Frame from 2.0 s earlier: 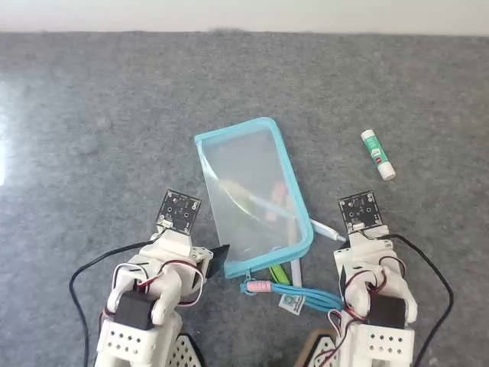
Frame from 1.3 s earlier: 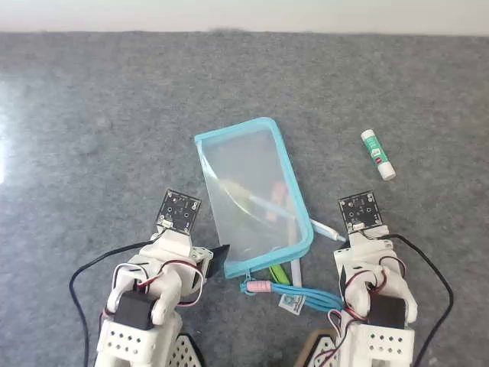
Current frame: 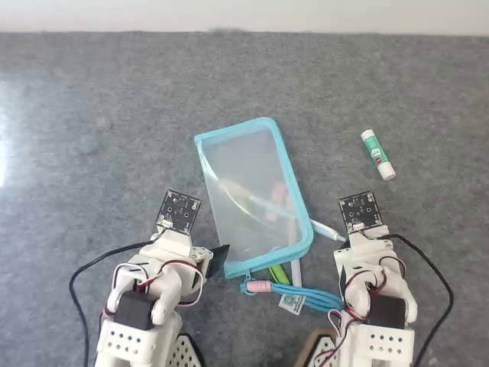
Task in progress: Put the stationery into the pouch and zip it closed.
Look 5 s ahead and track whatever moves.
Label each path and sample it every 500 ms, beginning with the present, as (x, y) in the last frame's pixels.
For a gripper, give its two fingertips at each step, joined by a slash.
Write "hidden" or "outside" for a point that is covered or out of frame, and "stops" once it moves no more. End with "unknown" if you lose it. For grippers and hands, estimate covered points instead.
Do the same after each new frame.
translucent blue zipper pouch: (253, 196) (253, 196) (253, 196) (253, 196) (253, 196) (253, 196) (252, 196) (252, 196) (249, 178) (251, 171) (251, 172)
light blue pen: (296, 218) (296, 218) (296, 218) (296, 218) (296, 218) (296, 217) (296, 216) hidden (300, 205) stops
left gripper: (186, 227)/(229, 245) (186, 227)/(229, 245) (186, 227)/(229, 245) (186, 227)/(229, 245) (186, 227)/(229, 245) (172, 225)/(214, 238) (139, 218)/(176, 223) (126, 216)/(161, 216) (126, 216)/(161, 216) (109, 216)/(141, 212) (109, 216)/(141, 212)
right gripper: (349, 236)/(357, 234) (349, 236)/(357, 234) (349, 236)/(357, 234) (349, 236)/(357, 234) (349, 236)/(357, 234) (345, 236)/(353, 233) (335, 236)/(344, 232) (283, 246)/(307, 224) (264, 275)/(289, 245) (264, 275)/(290, 246) (265, 277)/(290, 249)

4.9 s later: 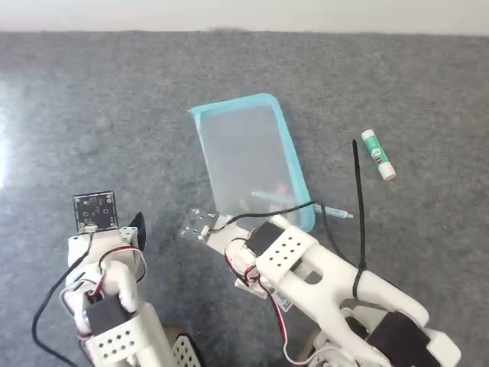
translucent blue zipper pouch: (251, 170) (248, 180) (248, 180) (256, 168) (256, 165) (252, 168) (248, 169) (247, 167) (248, 163) (252, 155) (257, 154)
green and black marker: (263, 244) hidden hidden hidden hidden hidden (277, 275) (279, 275) (279, 274) (276, 274) (274, 274)
left gripper: (109, 216)/(141, 212) (109, 216)/(141, 212) (109, 216)/(141, 212) (112, 215)/(144, 211) (118, 214)/(150, 212) (126, 213)/(159, 214) (131, 213)/(164, 216) (131, 213)/(164, 216) (133, 211)/(168, 216) (139, 208)/(179, 217) (147, 197)/(198, 213)
right gripper: (264, 277)/(290, 248) (267, 277)/(289, 254) (270, 278)/(280, 267) (278, 257)/(286, 250) (279, 251)/(286, 245) (276, 254)/(282, 248) (271, 256)/(278, 250) (265, 258)/(272, 251) (263, 250)/(270, 244) (267, 229)/(274, 224) (269, 211)/(277, 206)

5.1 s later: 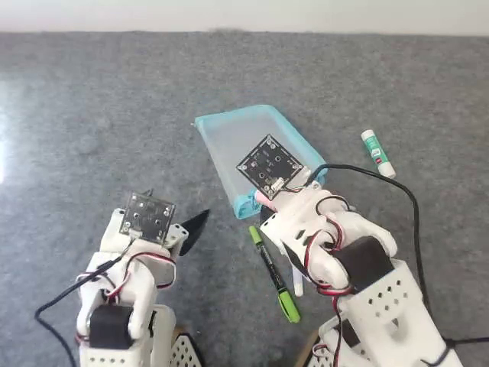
translucent blue zipper pouch: (258, 159) (251, 162) (252, 162) (248, 161) (231, 157) (226, 158) (218, 158) (212, 158) (208, 158) (203, 158) (200, 157)
left gripper: (152, 190)/(209, 209) (180, 191)/(234, 218) (185, 192)/(237, 216) (183, 186)/(231, 209) (180, 187)/(189, 195) (173, 186)/(181, 193) (163, 188)/(172, 194) (158, 187)/(166, 193) (154, 187)/(162, 193) (151, 187)/(158, 192) (149, 187)/(157, 192)
right gripper: (269, 209)/(277, 204) (256, 212)/(264, 206) (258, 213)/(265, 208) (252, 226)/(260, 220) (276, 216)/(283, 210) (303, 200)/(309, 195) (313, 198)/(320, 193) (313, 203)/(320, 197) (307, 214)/(314, 208) (301, 226)/(307, 220) (286, 237)/(315, 204)

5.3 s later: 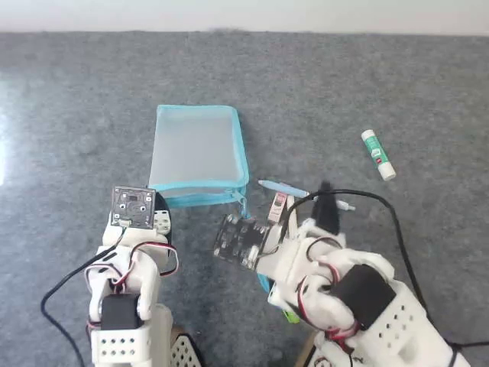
white and lavender pen: (294, 248) (294, 248) (298, 247) (311, 244) (302, 235) (260, 226) (245, 207) (220, 181) (201, 159) (204, 140) (203, 138)
light blue pen: (307, 195) hidden hidden hidden (306, 188) (306, 185) stops
left gripper: (149, 187)/(157, 192) (149, 187)/(157, 192) (149, 187)/(157, 192) (149, 187)/(156, 192) (150, 187)/(158, 192) (155, 187)/(163, 192) (162, 187)/(170, 192) (168, 187)/(176, 192) stops
right gripper: (274, 243)/(325, 183) (283, 238)/(321, 206) (290, 236)/(312, 224) (304, 233)/(314, 229) (299, 232)/(306, 227) (259, 231)/(265, 224) (237, 205)/(243, 198) (221, 173)/(235, 162) (271, 157)/(299, 144) (356, 160)/(388, 152) (366, 164)/(395, 155)

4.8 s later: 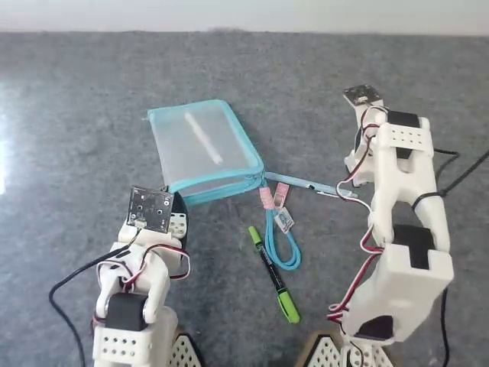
white and lavender pen: (203, 138) (203, 138) (203, 138) (203, 138) (203, 138) (203, 138) hidden hidden (184, 140) stops
green and white glue stick: hidden hidden hidden hidden (346, 158) (246, 205) hidden hidden (155, 135) stops
right gripper: (364, 164)/(396, 154) (367, 164)/(393, 155) (370, 164)/(391, 156) (372, 160)/(385, 155) (343, 168)/(356, 163) (246, 214)/(255, 204) (225, 191)/(237, 180) (204, 168)/(218, 157) (232, 159)/(250, 145) (296, 185)/(316, 171) (321, 199)/(337, 186)

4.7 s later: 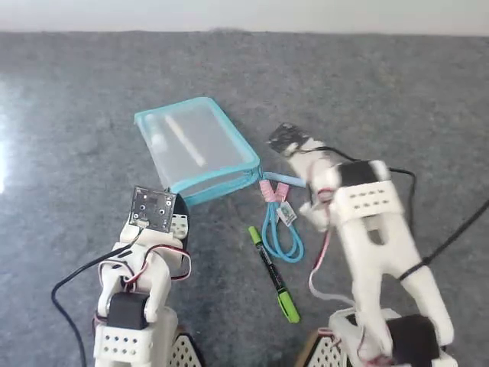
white and lavender pen: (185, 141) (185, 141) (185, 141) (185, 141) (185, 141) (185, 141) (185, 141) (185, 141) (180, 143) (176, 141) (173, 141)
light blue pen: (309, 185) (313, 182) (316, 178) (311, 180) (275, 198) (266, 205) (280, 218) (263, 202) (216, 162) (201, 155) (208, 149)
left gripper: (169, 188)/(177, 193) (169, 188)/(177, 193) (169, 188)/(177, 193) (169, 188)/(177, 193) (169, 188)/(177, 193) (169, 188)/(177, 193) (169, 188)/(178, 194) (170, 189)/(179, 194) (170, 189)/(179, 194) (159, 189)/(167, 193) (151, 189)/(159, 193)
right gripper: (316, 200)/(335, 185) (324, 199)/(338, 186) (331, 197)/(341, 187) (329, 199)/(336, 191) (291, 214)/(297, 206) (287, 223)/(293, 216) (297, 235)/(304, 228) (276, 216)/(283, 208) (228, 180)/(241, 168) (258, 201)/(275, 187) (270, 209)/(289, 195)

